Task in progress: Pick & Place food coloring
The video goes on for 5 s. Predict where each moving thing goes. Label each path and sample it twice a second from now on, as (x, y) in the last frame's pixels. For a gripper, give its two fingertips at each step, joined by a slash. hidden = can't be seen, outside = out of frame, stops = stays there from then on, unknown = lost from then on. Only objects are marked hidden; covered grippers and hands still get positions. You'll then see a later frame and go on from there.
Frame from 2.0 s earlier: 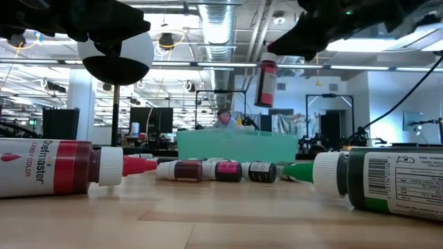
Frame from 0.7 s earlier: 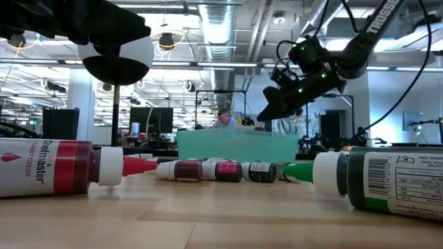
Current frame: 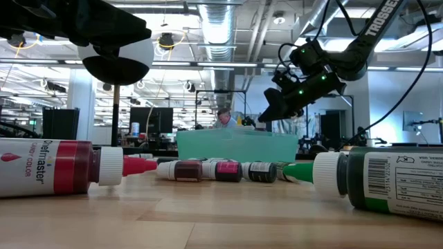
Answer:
robot's left gripper: (150, 32)/(146, 26) (150, 32)/(146, 26) (150, 32)/(146, 25) (150, 32)/(146, 25) (150, 32)/(146, 26) (150, 32)/(146, 26) (150, 32)/(145, 25) (146, 31)/(139, 23) (157, 23)/(151, 12) (167, 62)/(162, 51) (164, 106)/(157, 95)
robot's right gripper: (259, 120)/(260, 120) (259, 120)/(260, 120) (258, 120)/(260, 120) (260, 122)/(263, 123) (260, 122)/(263, 123) (261, 123)/(264, 124) (268, 109)/(271, 109) (274, 103)/(273, 104) (291, 86)/(286, 88) (306, 100)/(300, 102) (309, 101)/(303, 103)

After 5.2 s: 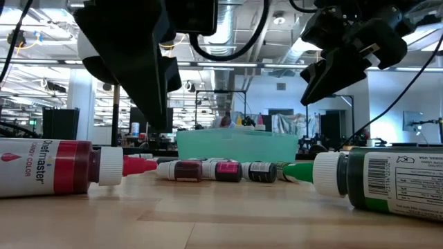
red food coloring bottle: (55, 167) (55, 167) (55, 167) (53, 167) (47, 165) (44, 164) (46, 162) (52, 158) (59, 154) (141, 126) (201, 63)
robot's left gripper: (158, 127)/(151, 117) (162, 135)/(157, 128) (152, 146)/(145, 140) (147, 156)/(141, 151) (132, 167)/(123, 164) (117, 172)/(107, 171) (112, 172)/(103, 173) (110, 172)/(107, 172) (135, 155)/(132, 155) (203, 88)/(202, 87) (233, 21)/(234, 20)

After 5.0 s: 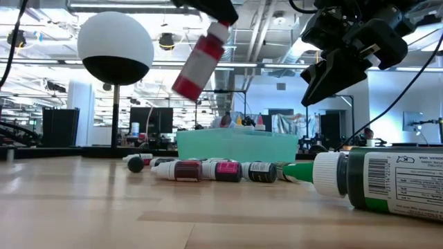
red food coloring bottle: (201, 63) (216, 64) (230, 64) (223, 80) (217, 92) (217, 97) (220, 107) (224, 120) (227, 132) stops
robot's left gripper: (233, 21)/(234, 20) (251, 13)/(252, 12) (250, 28)/(251, 28) (228, 49)/(229, 49) (210, 61)/(211, 60) (211, 65)/(212, 65) (227, 86)/(228, 85) (232, 102)/(233, 102) (229, 108)/(231, 108) stops
robot's right gripper: (309, 102)/(304, 104) (310, 102)/(304, 105) (313, 105)/(307, 107) (310, 103)/(304, 105) (304, 99)/(298, 101) (300, 96)/(295, 98) stops

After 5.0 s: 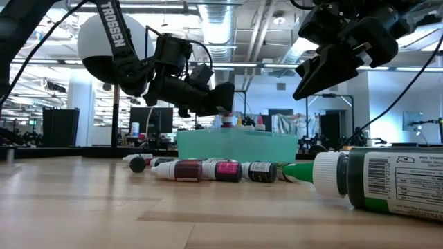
robot's left gripper: (229, 111)/(230, 111) (231, 117)/(233, 117) (229, 115)/(231, 115) (229, 117)/(230, 117) (227, 118)/(231, 118) (229, 116)/(234, 115) (229, 115)/(236, 114) (230, 113)/(237, 113) (230, 92)/(238, 92) (231, 50)/(237, 50) (200, 33)/(201, 30)

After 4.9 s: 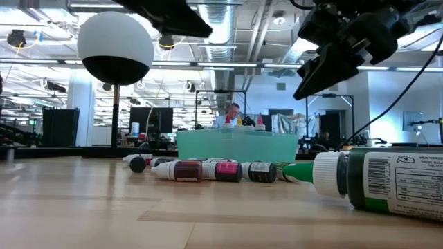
green food coloring bottle: (393, 181) (393, 181) (393, 181) (393, 181) (393, 181) (393, 181) (393, 181) (393, 181) (403, 180) (414, 178) (426, 175)
robot's left gripper: (209, 35)/(211, 33) (163, 21)/(159, 14) (144, 13)/(134, 3) (141, 13)/(130, 4) stops
robot's right gripper: (301, 95)/(295, 97) (301, 81)/(297, 87) (332, 33)/(323, 47) (324, 34)/(315, 53) (305, 79)/(303, 96) (314, 99)/(314, 121) (318, 130)/(317, 149) (313, 126)/(311, 146) (319, 167)/(314, 178) (349, 192)/(336, 195) (398, 206)/(379, 204)

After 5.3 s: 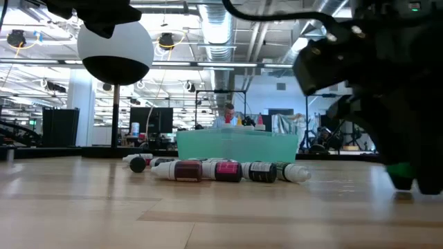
robot's right gripper: (429, 194)/(406, 190) (436, 186)/(412, 183) (439, 182)/(408, 177) outside/(418, 179) outside/(425, 177) outside/(438, 182) outside outside/(442, 189) outside/(438, 189) outside/(442, 190) outside/(442, 190)

